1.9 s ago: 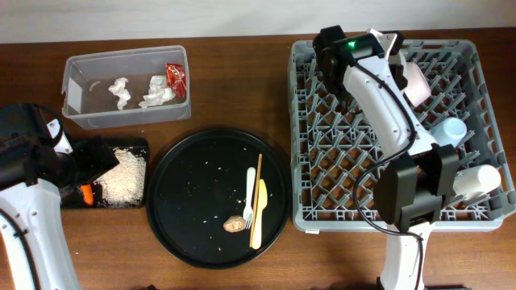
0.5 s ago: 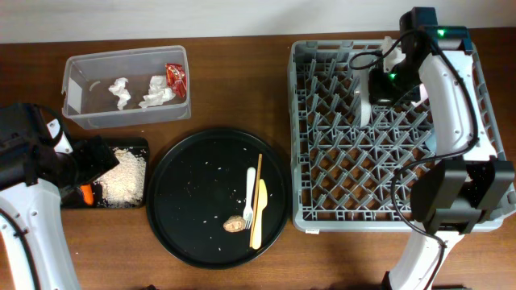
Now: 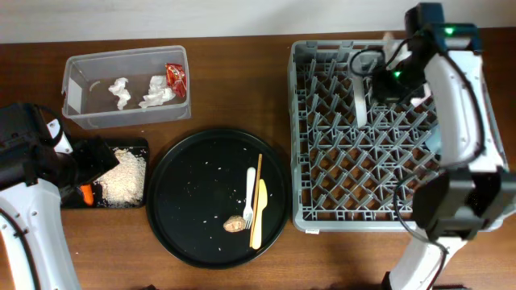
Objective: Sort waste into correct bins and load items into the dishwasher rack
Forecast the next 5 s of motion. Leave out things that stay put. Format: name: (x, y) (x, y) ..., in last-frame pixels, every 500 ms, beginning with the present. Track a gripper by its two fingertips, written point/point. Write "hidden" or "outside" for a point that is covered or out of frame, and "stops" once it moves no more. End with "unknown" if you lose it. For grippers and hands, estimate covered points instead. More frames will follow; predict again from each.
robot's left gripper: (74, 186)/(113, 158) (112, 171)/(155, 156) (217, 214)/(252, 228) (229, 225)/(236, 229) (120, 165)/(130, 161) (91, 173)/(123, 159) (101, 180)/(138, 161) stops
robot's right gripper: (373, 98)/(380, 98) (340, 113)/(365, 112) (346, 114)/(375, 115) (347, 115)/(375, 115) (348, 117)/(377, 117) (348, 117)/(377, 117) (239, 175)/(267, 171) (237, 200)/(259, 198) (234, 194)/(256, 192) (247, 196)/(249, 196) (253, 195)/(254, 195)

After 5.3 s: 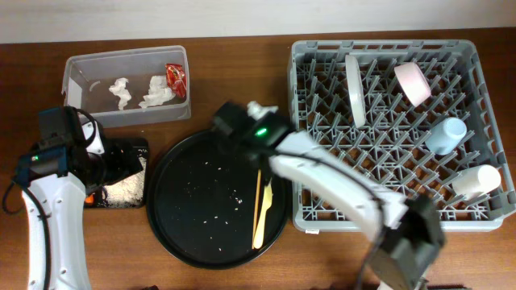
yellow plastic knife: (263, 213) (263, 213) (263, 213) (262, 213) (264, 202) (284, 164) (304, 151) stops
wooden chopstick: (256, 202) (256, 202) (256, 202) (256, 202) (260, 200) (260, 197) (260, 197) (260, 197) (279, 183) (301, 165) (306, 161)
robot's right gripper: (268, 155)/(269, 155) (301, 151)/(316, 151) (253, 199)/(271, 199) (255, 209)/(269, 211) (263, 211)/(264, 211) (280, 155)/(281, 155) (315, 144)/(315, 144) (291, 139)/(307, 138) (255, 188)/(266, 187) (286, 138)/(287, 138) (304, 135)/(319, 134)

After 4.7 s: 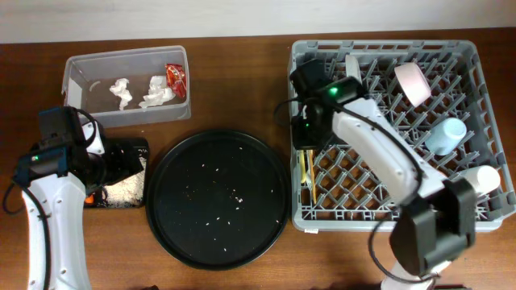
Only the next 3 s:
robot's left gripper: (102, 182)/(139, 162) (132, 155)/(173, 148) (121, 200)/(170, 199) (121, 201)/(170, 201) (121, 201)/(170, 201) (132, 186)/(178, 187) (138, 183)/(182, 185)
robot's right gripper: (309, 143)/(309, 143) (334, 107)/(370, 109) (371, 181)/(418, 177) (372, 186)/(420, 180) (361, 178)/(404, 174) stops

